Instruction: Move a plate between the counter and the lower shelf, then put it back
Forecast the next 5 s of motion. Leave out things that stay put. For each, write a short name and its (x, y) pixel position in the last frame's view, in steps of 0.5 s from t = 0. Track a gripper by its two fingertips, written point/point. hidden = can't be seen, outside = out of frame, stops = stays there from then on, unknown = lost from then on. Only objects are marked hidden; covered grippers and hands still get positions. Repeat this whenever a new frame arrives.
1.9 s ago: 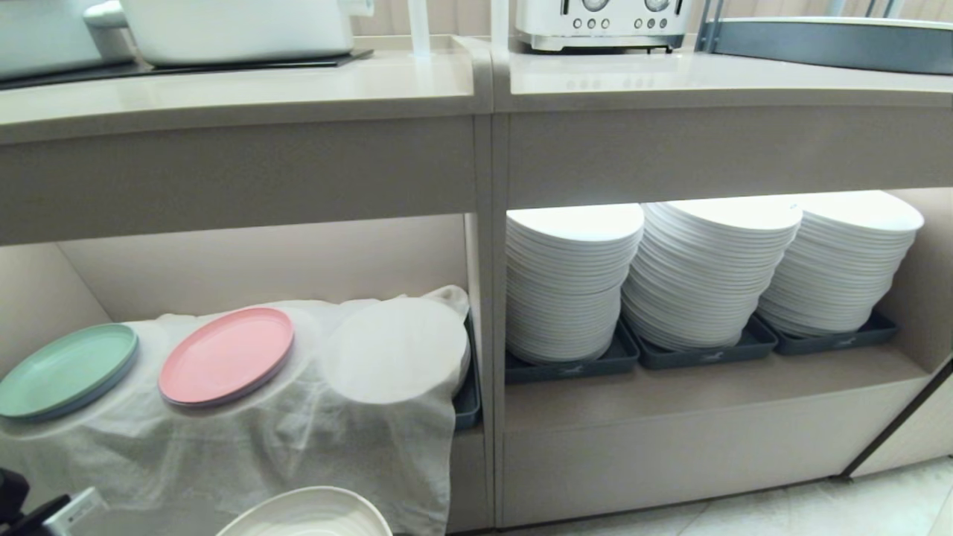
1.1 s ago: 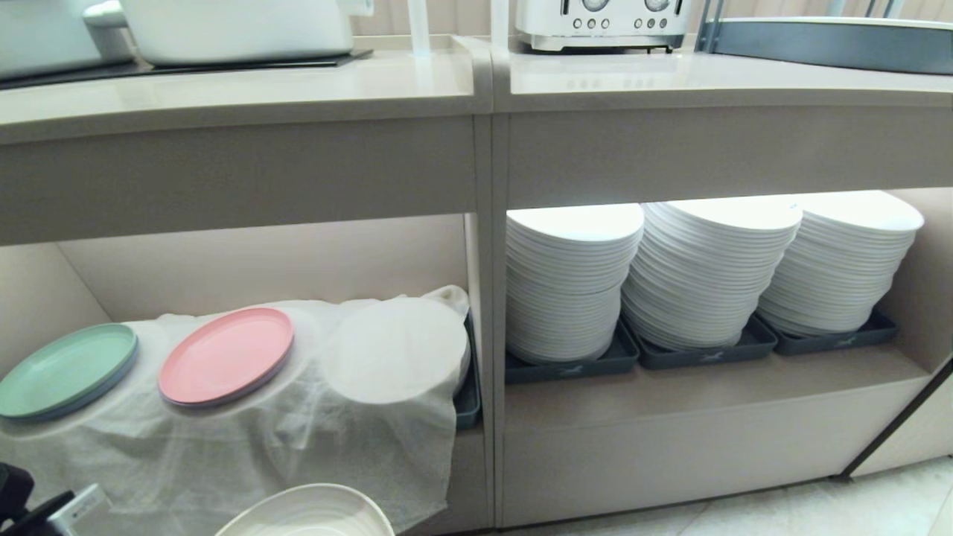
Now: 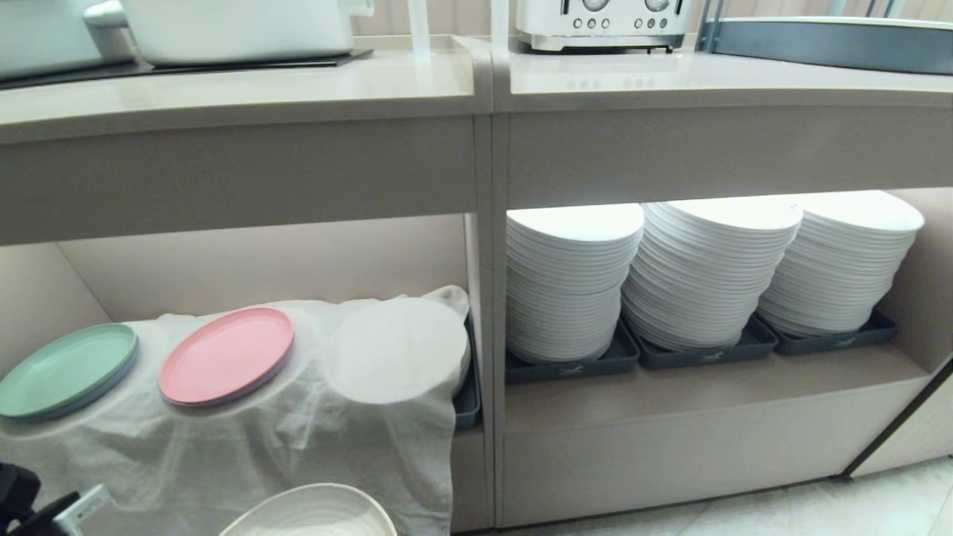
beige plate: (295, 535) (302, 535) (313, 512) (324, 487) (335, 466) (346, 446) (358, 419) (363, 396) (369, 379) (377, 366) (384, 353)
robot's left gripper: outside outside outside (240, 528)/(242, 526) (258, 494)/(261, 493) (272, 470)/(274, 468) (287, 449)/(289, 448) (295, 426)/(297, 424) (307, 408)/(309, 407) (311, 397)/(313, 396) (325, 381)/(327, 380)

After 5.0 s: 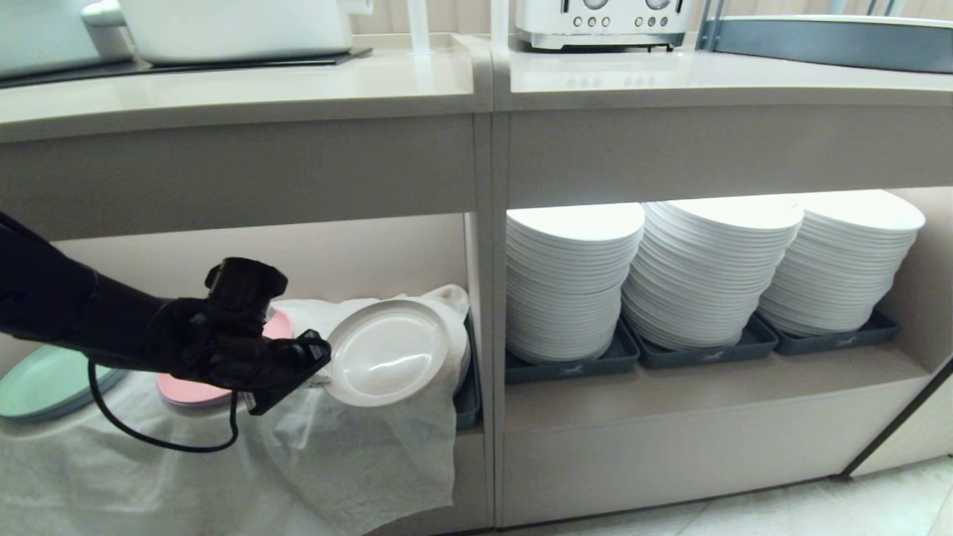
beige plate: (384, 353) (391, 344) (396, 344) (397, 342) (398, 339) (397, 334) (397, 339) stops
robot's left gripper: (325, 381)/(327, 380) (332, 371)/(334, 370) (338, 369)/(340, 368) (344, 366)/(345, 365) (345, 368)/(347, 367) (343, 359)/(344, 358) (342, 362)/(343, 361) (341, 366)/(346, 362) (328, 377)/(360, 352) (318, 385)/(359, 350) (315, 383)/(360, 345)

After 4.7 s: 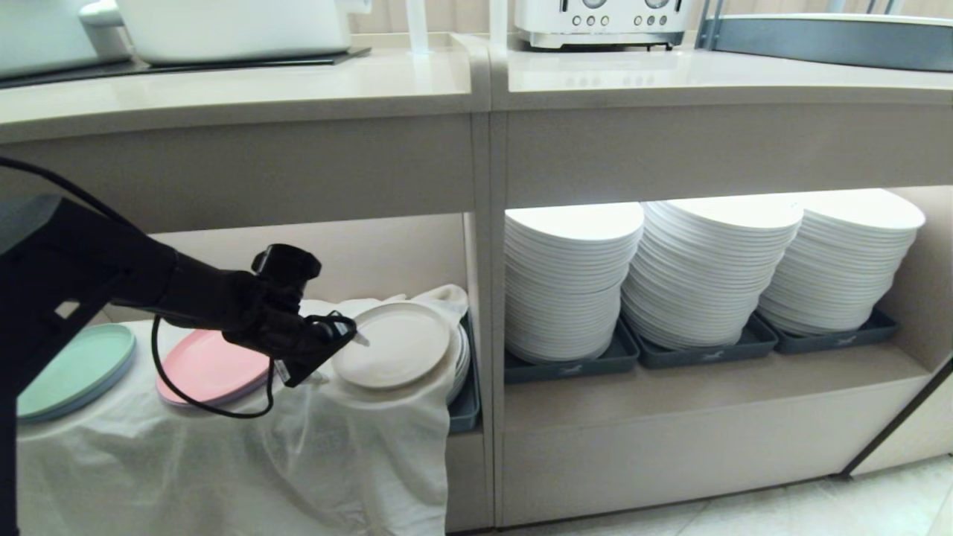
robot's left gripper: (316, 385)/(359, 349) (314, 381)/(360, 342) (315, 376)/(364, 336) (311, 380)/(362, 337) (301, 394)/(356, 348) (289, 412)/(347, 363) (276, 427)/(337, 374) (276, 439)/(312, 407) (277, 431)/(279, 429) (256, 435)/(258, 433) (242, 439)/(244, 437)

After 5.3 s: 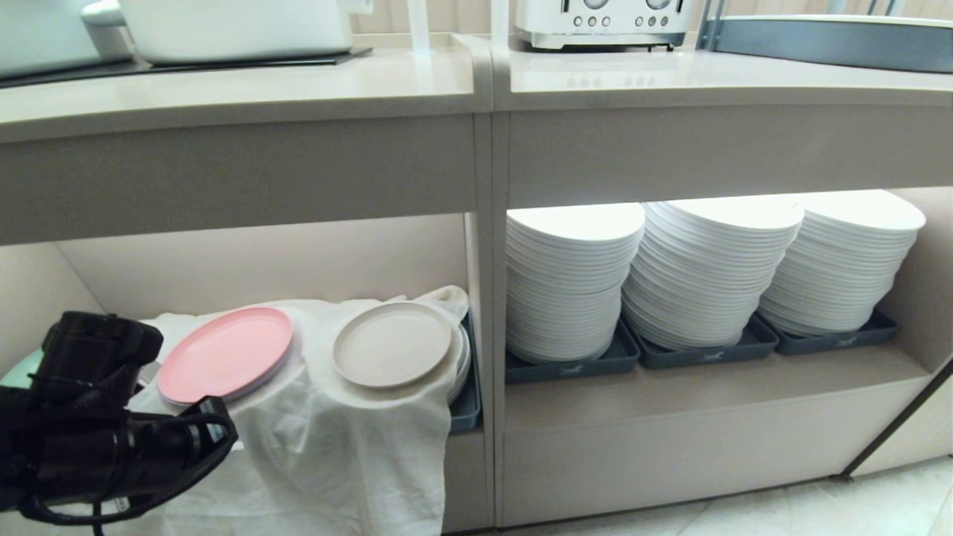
robot's left gripper: (235, 451)/(238, 449) (232, 449)/(234, 448) (224, 448)/(227, 446) (193, 470)/(196, 468) (161, 510)/(163, 509) outside outside outside outside outside outside

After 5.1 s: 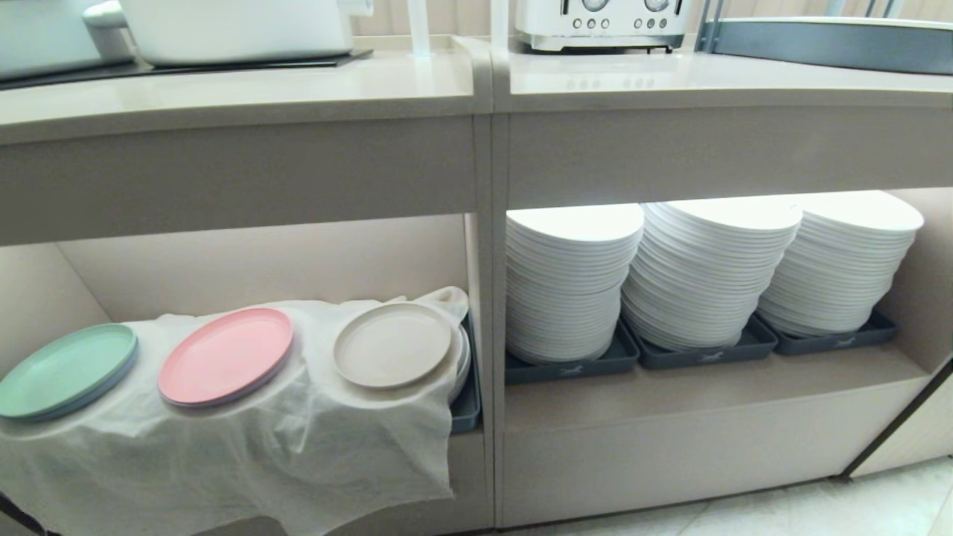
robot's left gripper: outside outside outside outside outside (100, 525)/(102, 526) (174, 507)/(177, 508) (230, 466)/(232, 465) (271, 449)/(273, 449) (300, 420)/(302, 419) (319, 400)/(321, 399)

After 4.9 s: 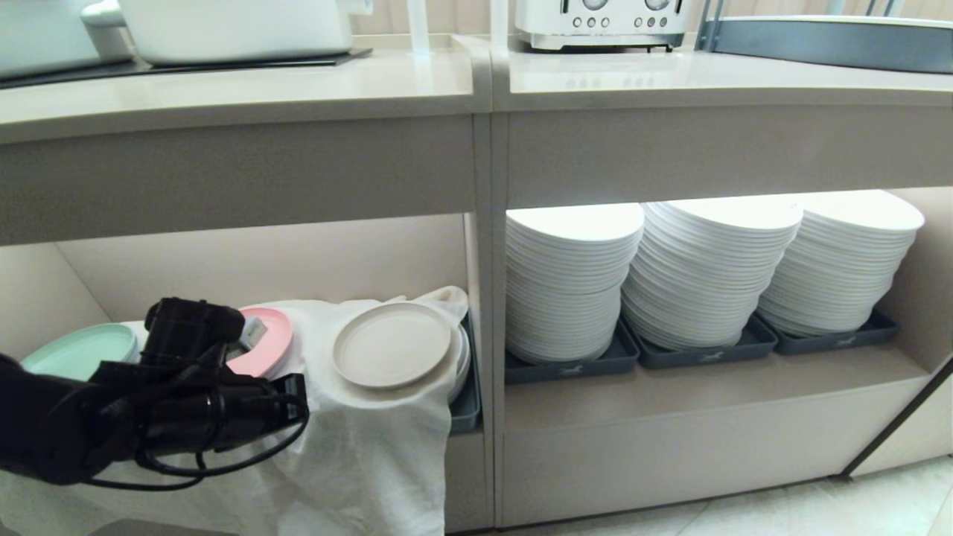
robot's left gripper: (313, 408)/(315, 407) (325, 393)/(332, 389) (317, 390)/(356, 369) (316, 382)/(367, 356) (325, 377)/(379, 352) (327, 374)/(382, 348) (330, 372)/(385, 346) (340, 364)/(394, 338) stops

